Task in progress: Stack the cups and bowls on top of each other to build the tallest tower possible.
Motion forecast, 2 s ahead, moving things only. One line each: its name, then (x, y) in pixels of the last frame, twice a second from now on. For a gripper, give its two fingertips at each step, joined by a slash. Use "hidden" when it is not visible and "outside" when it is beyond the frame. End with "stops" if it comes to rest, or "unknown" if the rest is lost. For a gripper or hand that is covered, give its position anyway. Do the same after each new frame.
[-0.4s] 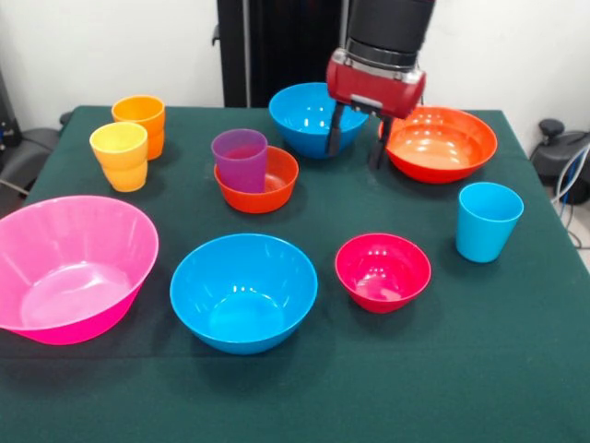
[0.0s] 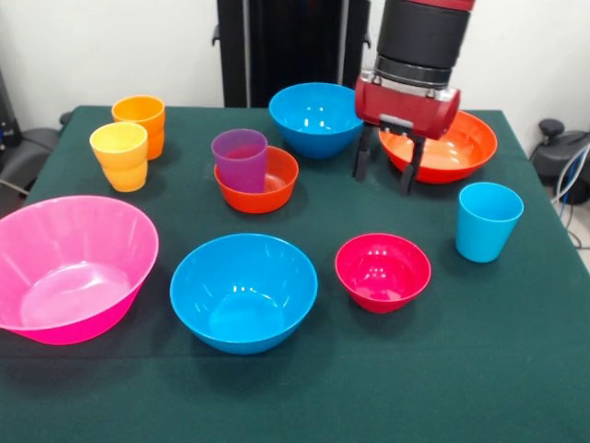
gripper: (403, 193)/(369, 182) (394, 196)/(358, 184) (362, 198)/(326, 185) (347, 218)/(309, 202) (360, 221)/(320, 205)

